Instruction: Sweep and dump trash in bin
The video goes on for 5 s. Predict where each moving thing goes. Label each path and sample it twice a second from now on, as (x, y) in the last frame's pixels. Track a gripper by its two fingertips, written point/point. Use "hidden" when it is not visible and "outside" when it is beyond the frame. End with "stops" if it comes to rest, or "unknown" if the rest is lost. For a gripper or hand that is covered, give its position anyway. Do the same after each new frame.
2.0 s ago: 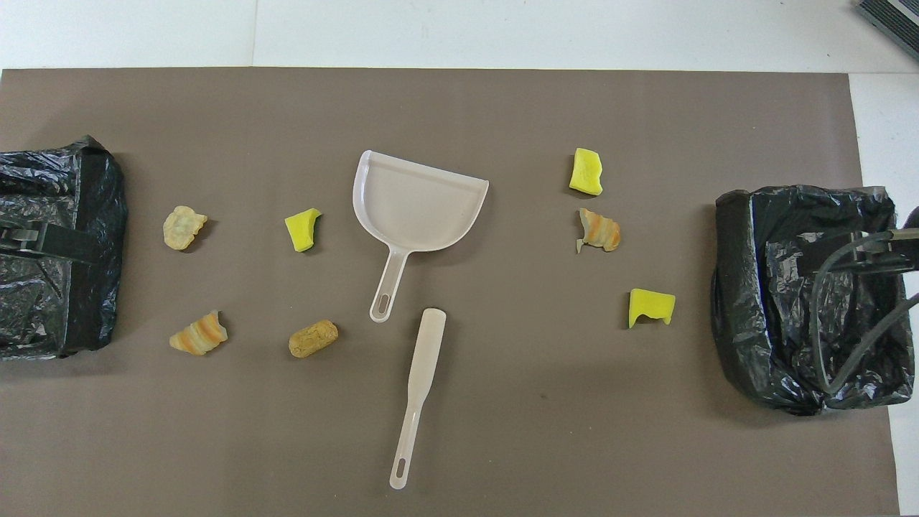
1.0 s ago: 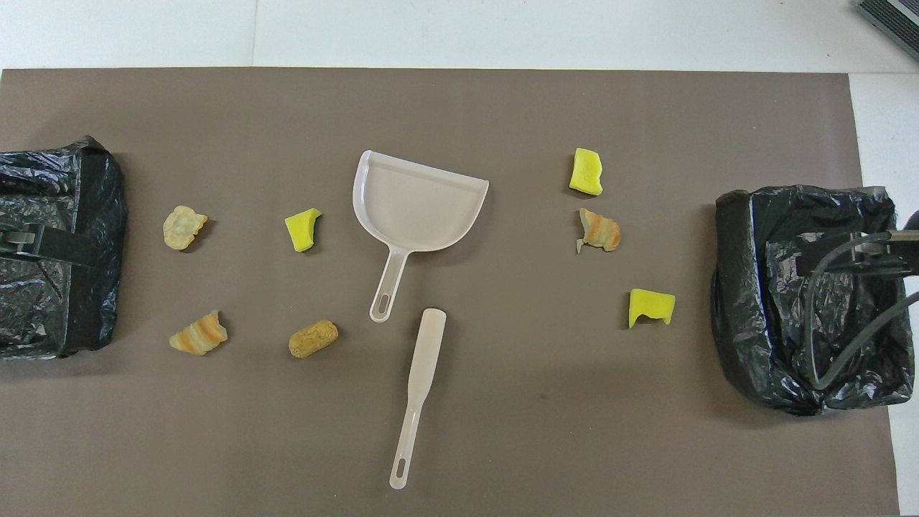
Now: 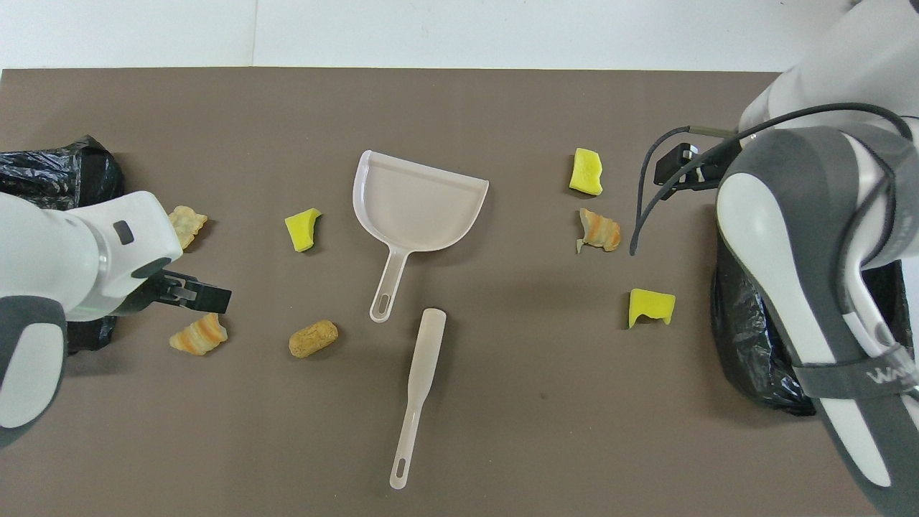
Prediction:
beige dustpan: (416, 211) (416, 211) (416, 211) (416, 211) (416, 211) (416, 211) (416, 211) (421, 209) (453, 188) (471, 182) (503, 194)
beige hand brush: (419, 392) (419, 392) (419, 392) (419, 392) (419, 392) (419, 392) hidden hidden (382, 404) (310, 363) (210, 294)
robot's left gripper: (218, 294)/(152, 276) (319, 351)/(261, 332) (409, 411)/(355, 393) (430, 431)/(381, 413) (416, 423)/(393, 415) (411, 421)/(397, 416) (409, 421)/(396, 417) (407, 421)/(393, 416) (379, 440)/(364, 436) (320, 396)/(304, 393) (210, 329)/(194, 326)
robot's right gripper: (734, 206)/(666, 192) (627, 208)/(569, 191) (522, 220)/(474, 192) (460, 246)/(411, 219) (432, 268)/(382, 245) (418, 277)/(369, 256) (412, 289)/(367, 271) (397, 282)/(380, 275) (435, 256)/(419, 250) (470, 250)/(451, 248) (567, 262)/(549, 272)

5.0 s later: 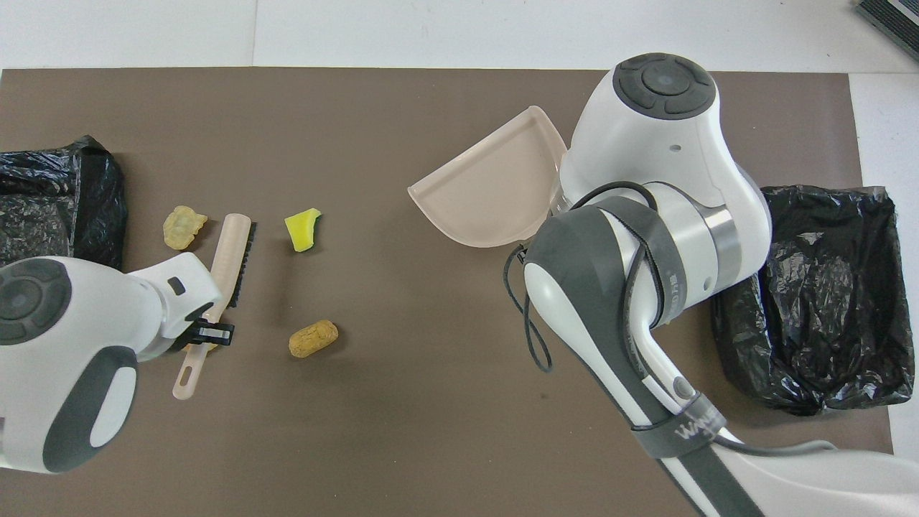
beige dustpan: (503, 191) (505, 235) (483, 272) (461, 289) (463, 295) (465, 295) (465, 294) (465, 294) (465, 296) (461, 307) (454, 328)
beige hand brush: (215, 299) (150, 241) (152, 240) (218, 253) (218, 239) (218, 248) (287, 270) (375, 306) (375, 320) (269, 325) (151, 365)
small round bread piece: (184, 227) (184, 227) (179, 226) (241, 237) (284, 256) (293, 260) (334, 273) hidden hidden (442, 339) (435, 359)
yellow-green sponge piece: (302, 228) (302, 228) (302, 228) (302, 228) (312, 233) (314, 234) (351, 245) (421, 269) (463, 286) (456, 295) (447, 313)
robot's left gripper: (218, 334)/(202, 332) (141, 272)/(125, 269) (141, 269)/(127, 264) (209, 281)/(196, 275) (222, 273)/(208, 267) (195, 269)/(182, 264) (275, 296)/(262, 291) (379, 337)/(366, 331) (407, 359)/(392, 357) (262, 329)/(245, 333) (165, 389)/(147, 396)
robot's right gripper: (563, 261)/(545, 270) (599, 266)/(590, 283) (572, 273)/(571, 291) (543, 285)/(542, 302) (545, 293)/(544, 310) (548, 297)/(546, 313) (548, 298)/(546, 315) (548, 298)/(546, 315) (548, 298)/(546, 315) (544, 305)/(543, 323) (535, 320)/(534, 337)

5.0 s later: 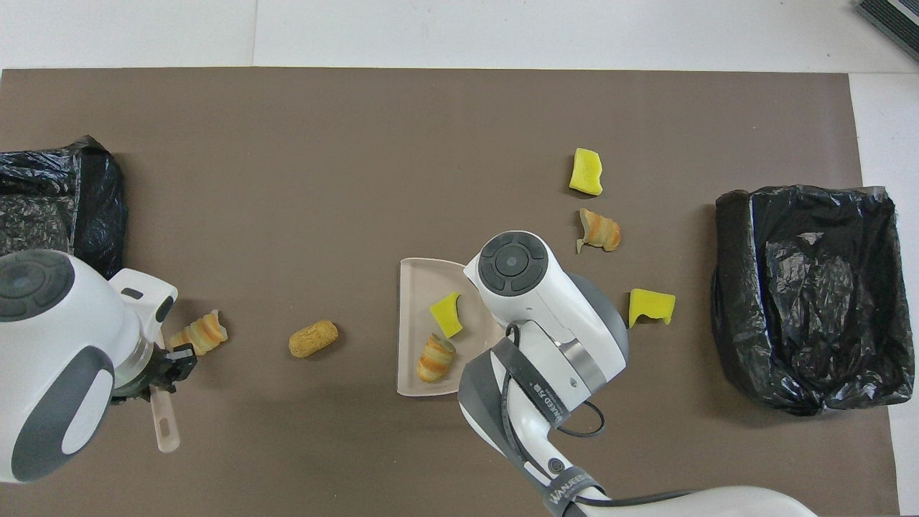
beige dustpan: (454, 327) (455, 332) (461, 340) (467, 346) (467, 346) (467, 346) (473, 353) (488, 357) stops
beige hand brush: (152, 359) (175, 401) (248, 381) (322, 363) (408, 361) (434, 354) (372, 361) (370, 412) (411, 418) (454, 379) (436, 342)
small round bread piece: (435, 359) (436, 363) (442, 371) (448, 378) (455, 384) (457, 385) (458, 386) (474, 389) (479, 392) stops
yellow-green sponge piece: (447, 313) (449, 319) (456, 327) (464, 337) (473, 365) (475, 371) hidden (511, 381) stops
striped croissant piece: (200, 335) (224, 333) (287, 328) (355, 324) (457, 322) (478, 322) (482, 325) (494, 326) stops
golden brown nugget: (313, 339) (321, 342) (341, 351) (358, 359) hidden hidden (408, 391) (408, 389) (425, 383) (448, 363) (453, 359)
robot's left gripper: (170, 379)/(152, 386) (183, 431)/(166, 437) (248, 400)/(233, 403) (334, 388)/(320, 389) (422, 390)/(408, 390) (452, 381)/(438, 382) (389, 379)/(375, 387) (378, 440)/(364, 448) (430, 455)/(415, 460) (470, 409)/(455, 411) (462, 366)/(448, 370)
robot's right gripper: (535, 318)/(535, 336) (536, 324)/(535, 342) (537, 329)/(537, 347) (552, 346)/(550, 364) (552, 347)/(551, 364) (552, 346)/(551, 364) (558, 340)/(559, 358) (574, 333)/(577, 351) (575, 341)/(579, 358) stops

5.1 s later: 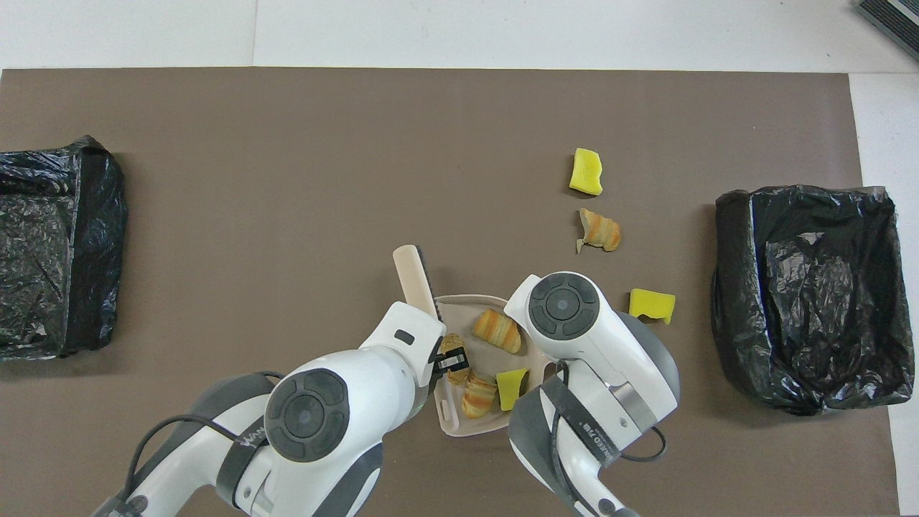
beige dustpan: (492, 362) (515, 312) (599, 231) (804, 216) (875, 255) (885, 271) (892, 281) (897, 290) (895, 291) (889, 280) (877, 271)
beige hand brush: (429, 335) (364, 354) (370, 396) (413, 437) (423, 438) stops
small round bread piece: (478, 396) (494, 351) (566, 277) (761, 262) (861, 303) (880, 320) (892, 329) (888, 340) (834, 353) (820, 356) (820, 356)
yellow-green sponge piece: (511, 388) (530, 344) (606, 276) (800, 269) (898, 302) (914, 310) (918, 312) hidden (908, 325) hidden hidden
striped croissant piece: (497, 330) (525, 285) (617, 213) (823, 208) (905, 234) (911, 243) (907, 256) (881, 281) (831, 302) (817, 307) (817, 307)
golden brown nugget: (454, 359) (476, 305) (560, 220) (773, 201) (864, 246) (871, 267) (859, 281) (802, 307) (775, 313) (768, 314) (768, 314)
robot's left gripper: (444, 359)/(430, 364) (361, 375)/(345, 379) (377, 423)/(361, 426) (426, 474)/(410, 476) (434, 462)/(404, 468) (399, 344)/(346, 372) (310, 273)/(253, 293) (194, 238)/(129, 248) (141, 244)/(67, 252) (109, 249)/(30, 255) (126, 252)/(47, 254)
robot's right gripper: (575, 340)/(578, 358) (596, 316)/(597, 334) (684, 254)/(680, 274) (904, 260)/(898, 280) outside outside outside outside outside outside outside

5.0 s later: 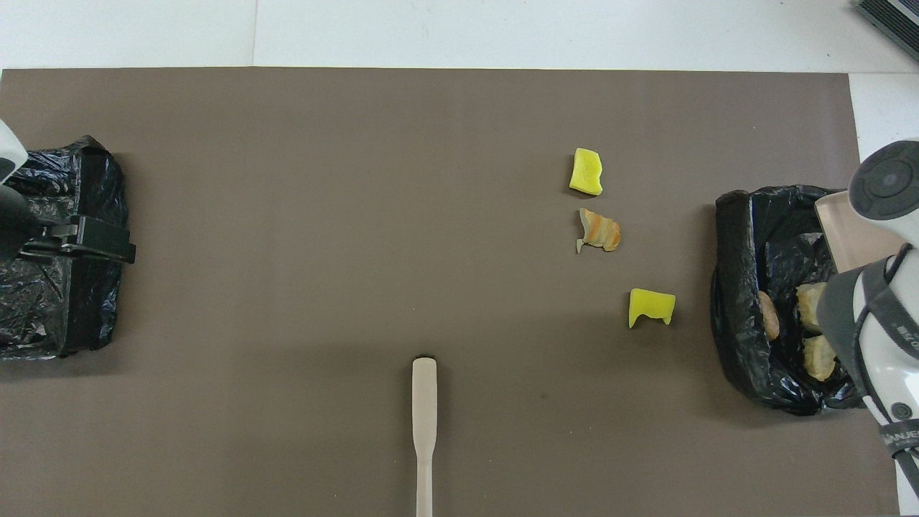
beige dustpan: (876, 270) (876, 273) (868, 239) (828, 191) (685, 160) (516, 160) (436, 176) (412, 199) stops
robot's right gripper: outside outside outside outside (736, 258)/(711, 265) (514, 243)/(494, 241) (425, 263)/(407, 260) (414, 275)/(396, 273) (446, 281)/(396, 281) (487, 328)/(423, 329) (456, 450)/(399, 448)

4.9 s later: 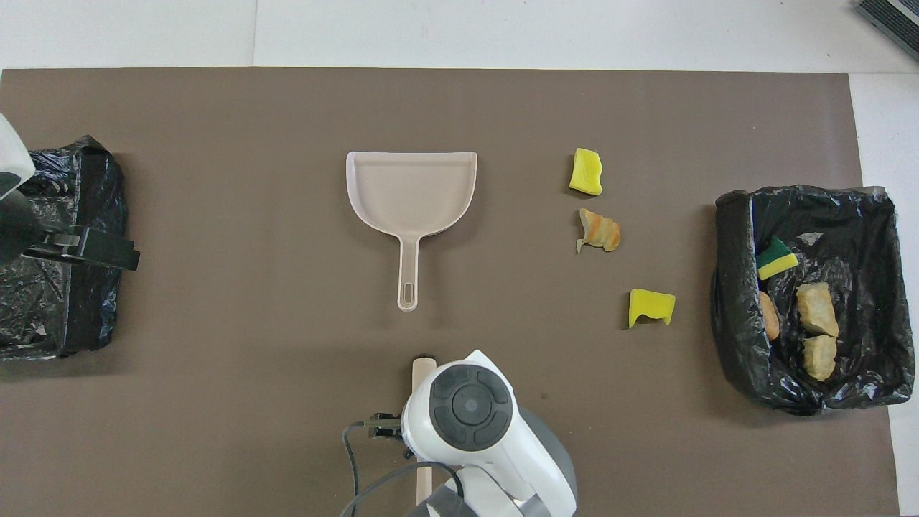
beige hand brush: (424, 437) (424, 437) (427, 435) (435, 431) (479, 409) (544, 380) (609, 351) (624, 318) (631, 279) (643, 236) (609, 217)
notched yellow sponge piece: (650, 306) (650, 306) (650, 306) (650, 306) (647, 304) (638, 301) (629, 297) (589, 278) (592, 253) (612, 222) (583, 212)
striped croissant piece: (599, 230) (599, 230) (599, 230) (599, 230) (599, 230) (599, 230) (599, 230) (591, 222) (582, 215) (580, 214) (556, 222)
robot's left gripper: (130, 258)/(51, 249) (130, 258)/(51, 249) (130, 258)/(51, 249) (152, 262)/(75, 249) (212, 253)/(139, 234) (325, 257)/(265, 241) (405, 255)/(350, 252) (424, 261)/(378, 263) (431, 269)/(390, 270) (422, 272)/(404, 273) (401, 263)/(384, 259)
robot's right gripper: (453, 428)/(394, 426) (461, 463)/(408, 460) (446, 475)/(417, 473) (443, 465)/(428, 463) (498, 427)/(482, 424) (644, 367)/(627, 364) (699, 368)/(683, 367) (632, 344)/(617, 343) (621, 314)/(606, 314) (680, 258)/(665, 262) (630, 232)/(616, 236)

